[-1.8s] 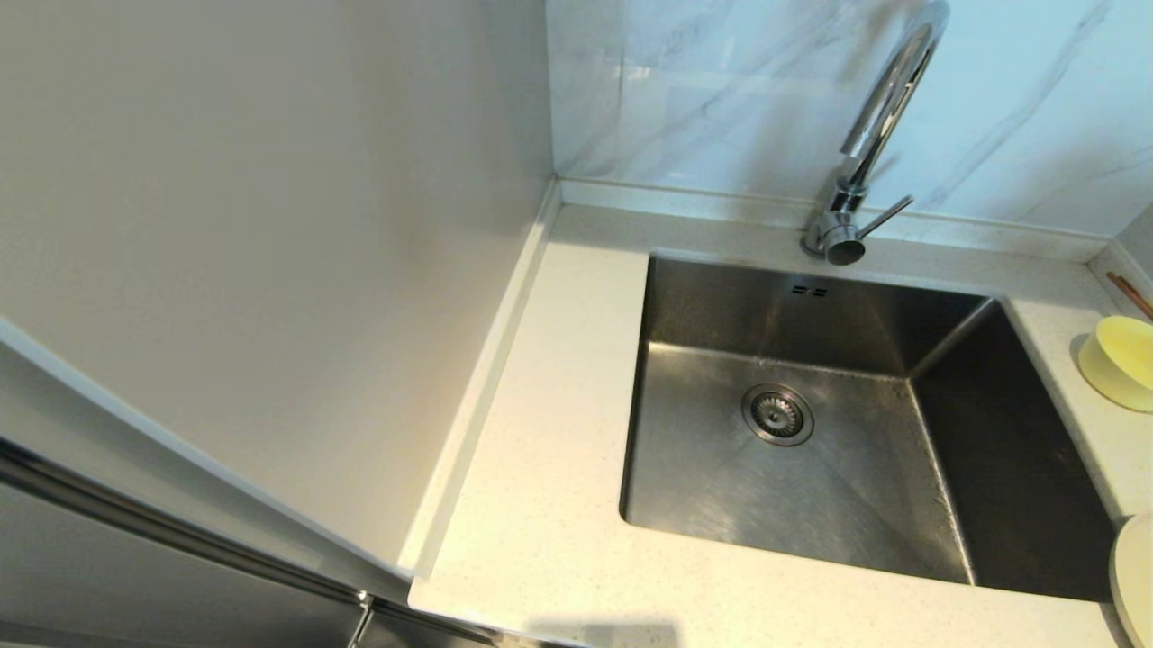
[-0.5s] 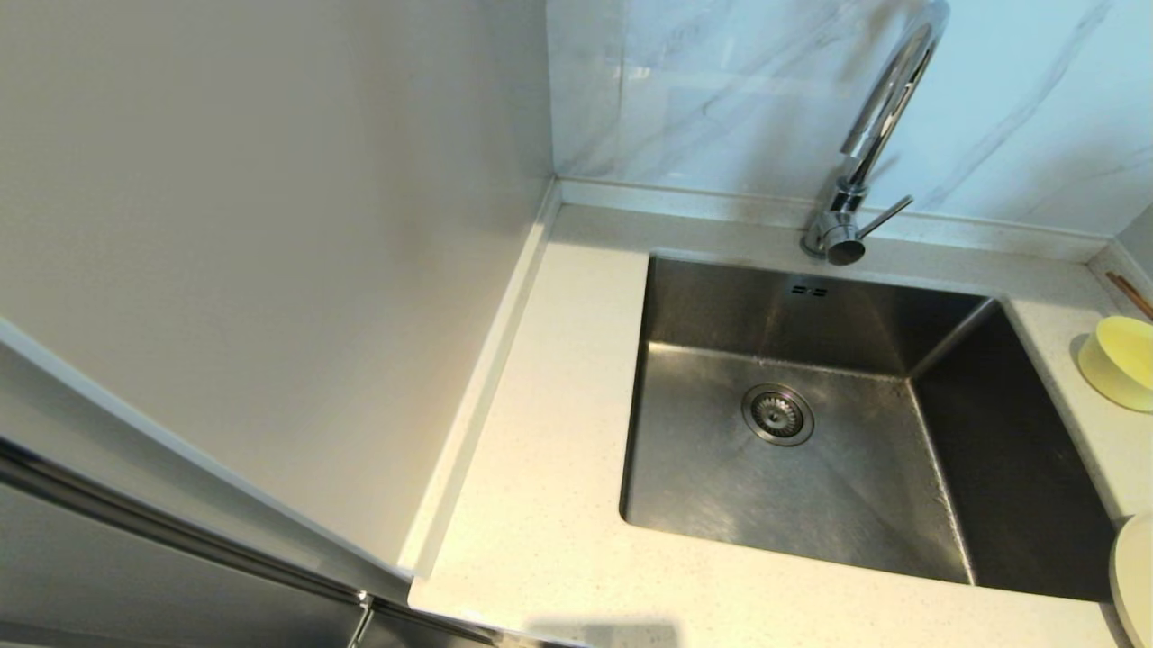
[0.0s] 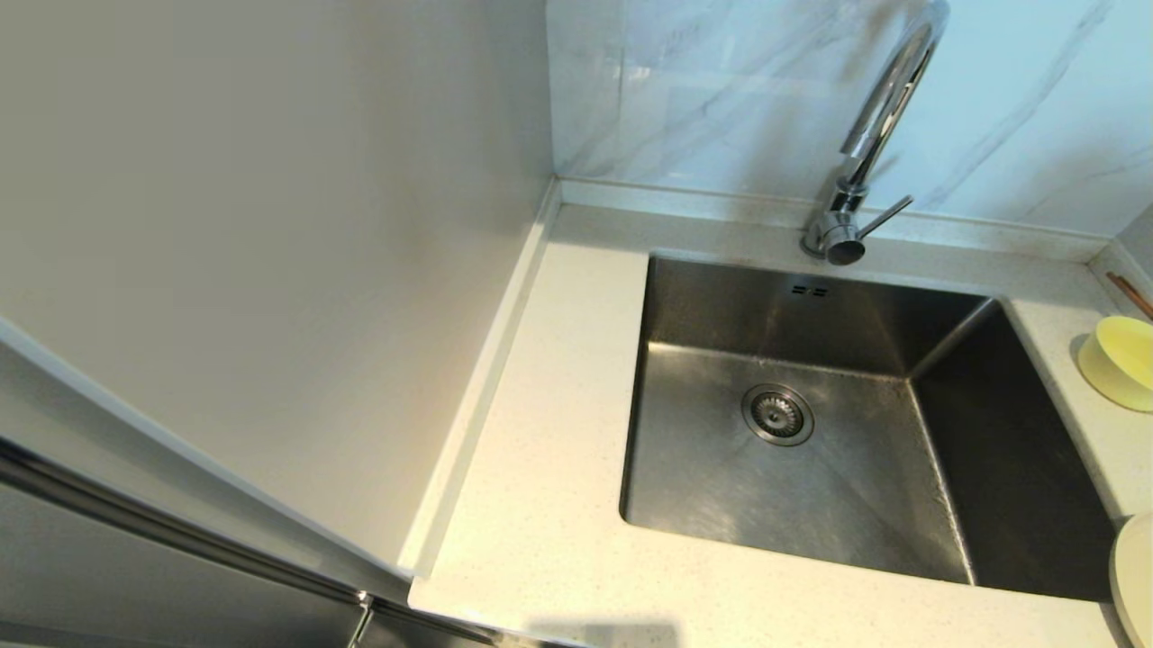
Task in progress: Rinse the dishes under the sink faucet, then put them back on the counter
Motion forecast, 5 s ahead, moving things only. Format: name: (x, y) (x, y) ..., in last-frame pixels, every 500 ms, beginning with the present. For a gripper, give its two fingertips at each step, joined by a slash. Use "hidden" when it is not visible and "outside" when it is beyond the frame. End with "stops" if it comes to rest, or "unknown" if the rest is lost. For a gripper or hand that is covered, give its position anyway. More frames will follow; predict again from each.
robot's right gripper: outside outside outside outside outside (1140, 321)/(1143, 321) (1077, 197)/(1079, 198) (1022, 214)/(1023, 215) (1000, 178)/(1001, 180) (984, 167)/(985, 168) (940, 184)/(941, 185)

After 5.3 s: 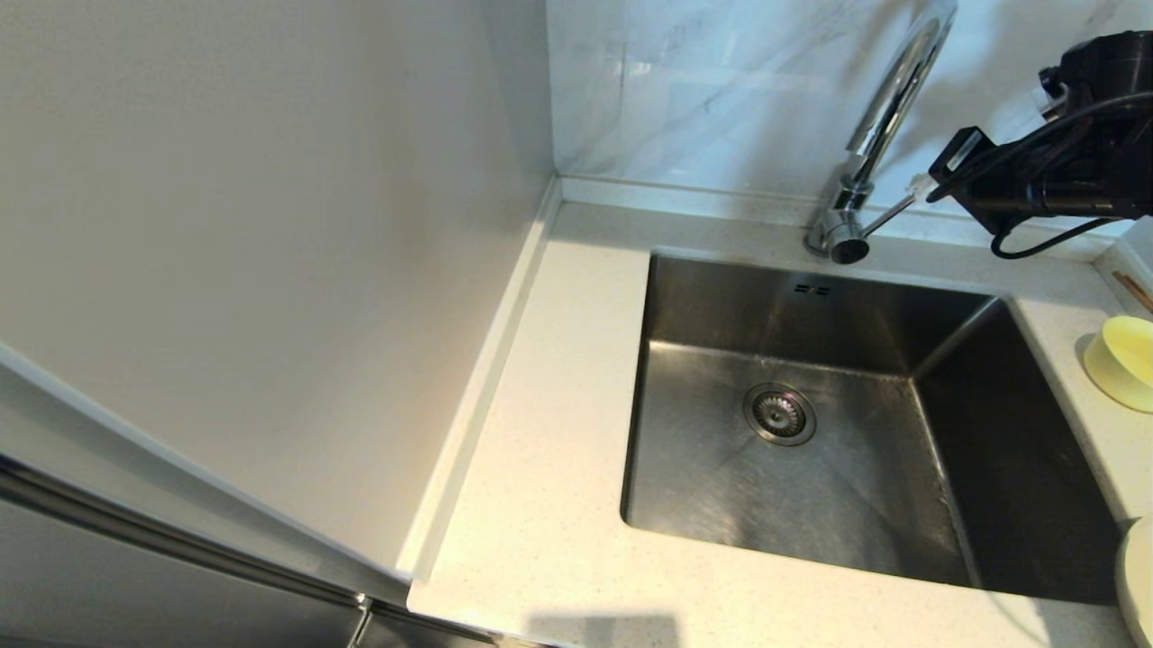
robot's right gripper: (915, 188)/(916, 189) (907, 202)/(909, 203) (923, 193)/(924, 194) (1058, 144)/(1060, 145) outside outside outside (1117, 516)/outside (1116, 504)/outside (1083, 483)/outside (1064, 505)/outside

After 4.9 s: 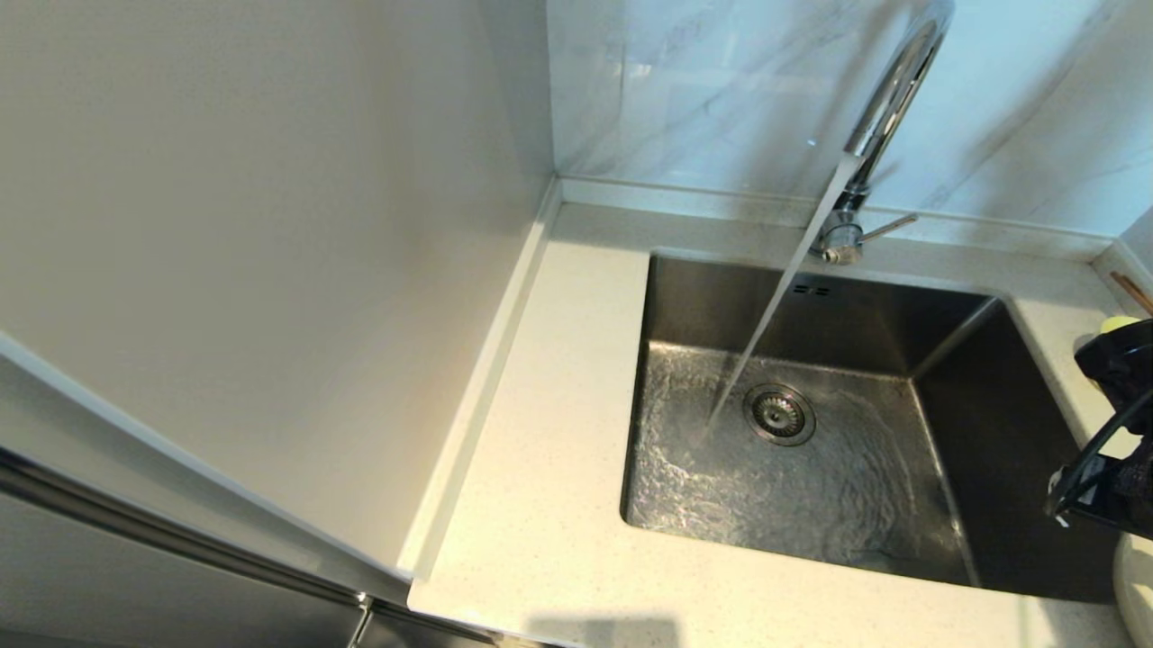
white plate: (1137, 580) (1137, 580) (1137, 580) (1137, 572) (1121, 555) (1024, 515) (879, 461) (825, 337) (793, 311) (821, 327) (863, 347)
robot's right gripper: (1065, 502)/outside (1066, 517)/outside (1103, 544)/outside (1138, 568)/(1145, 570) (1076, 552)/(1083, 553) (996, 492)/(1002, 489) (866, 480)/(870, 475) (789, 326)/(793, 323) (751, 299)/(755, 297) (773, 305)/(777, 304) (818, 309)/(823, 309)

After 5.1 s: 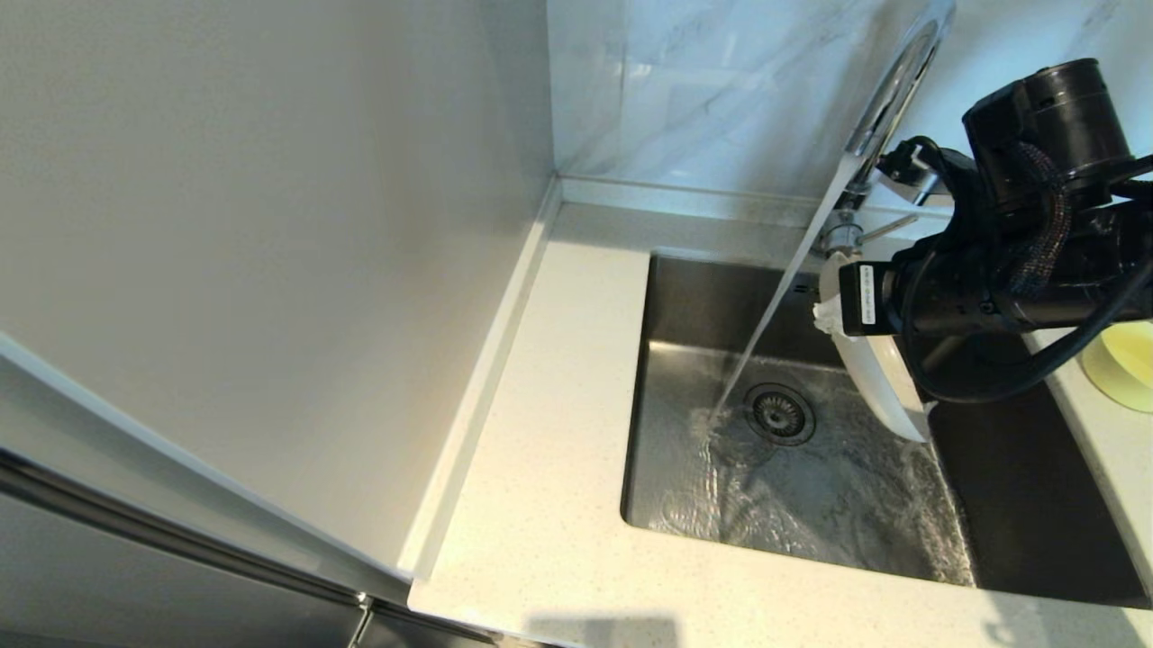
white plate: (868, 349) (904, 371) (896, 346) (874, 326) (856, 315) (841, 307) (840, 311) (838, 311) (840, 302) (846, 302) (901, 310)
robot's right gripper: (826, 310)/(830, 310) (883, 305)/(887, 308) (898, 233)/(900, 238) (886, 196)/(887, 201) (857, 193)/(858, 198) (852, 202)/(852, 207) (851, 212)/(852, 217) (847, 223)/(848, 227) (853, 209)/(854, 213) (859, 195)/(860, 200) (868, 202)/(869, 207)

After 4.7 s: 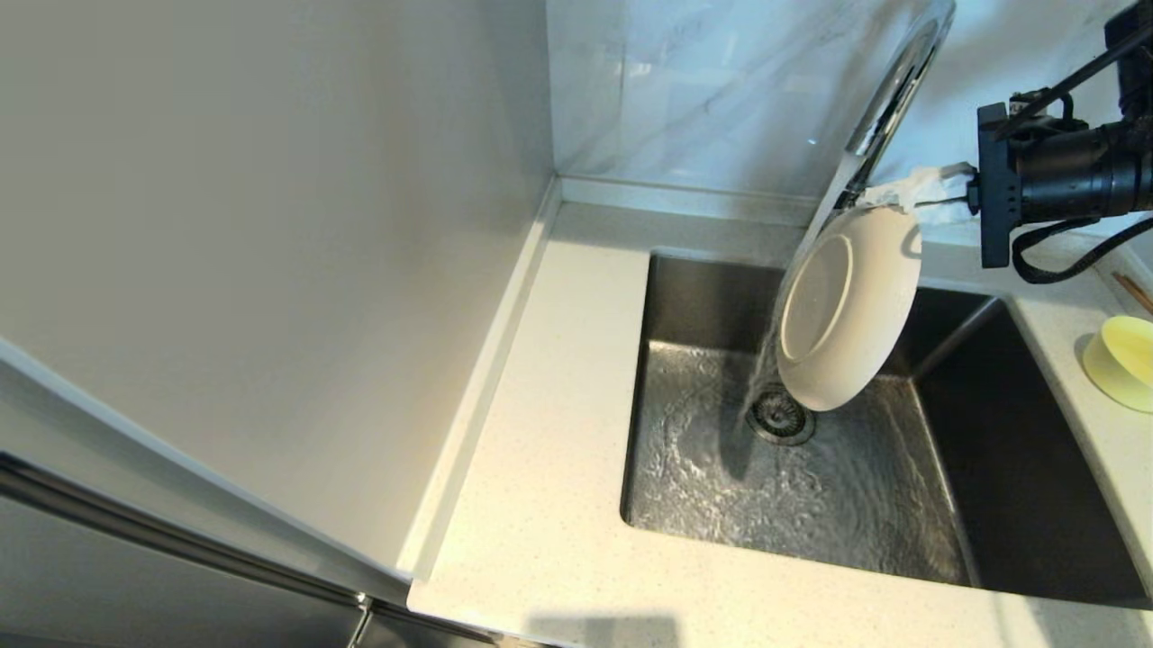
white plate: (848, 306) (946, 313) (1044, 321) (1135, 328) hidden (1151, 367) (1146, 444) hidden hidden hidden (1151, 540)
robot's right gripper: (861, 205)/(862, 210) (882, 188)/(882, 193) (1003, 260)/(1003, 264) outside outside outside outside outside outside outside outside

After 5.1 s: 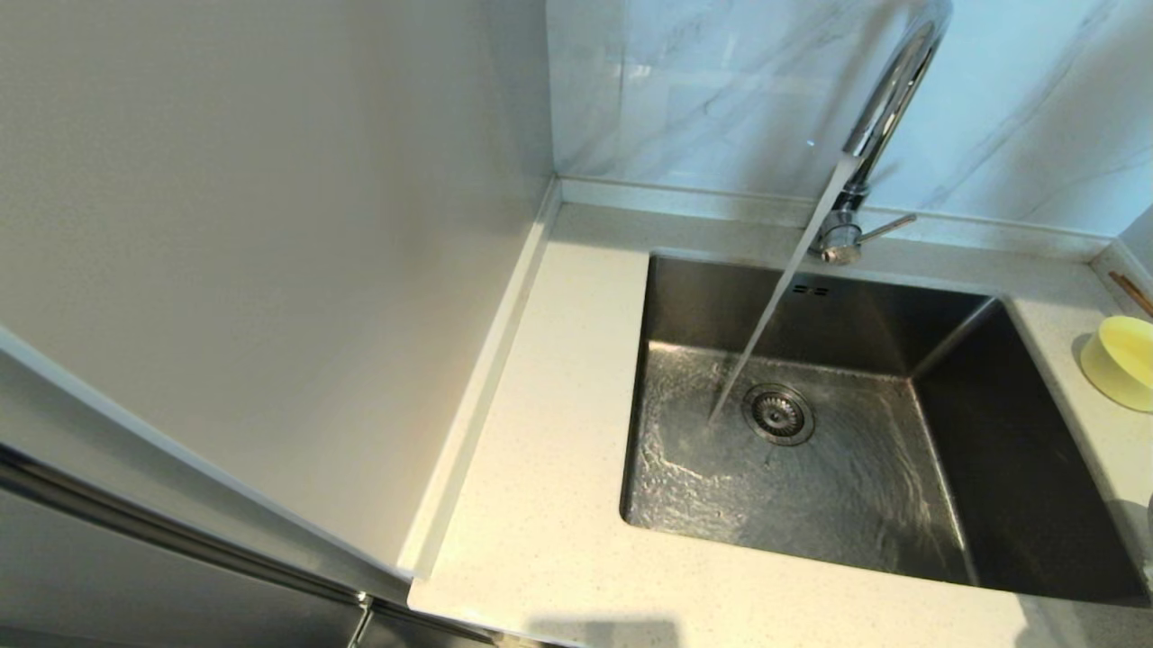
robot's right gripper: outside (1151, 541)/outside outside outside outside (1120, 546)/outside (1107, 454)/outside outside (1147, 372)/outside (1109, 317)/outside (1082, 286)/outside

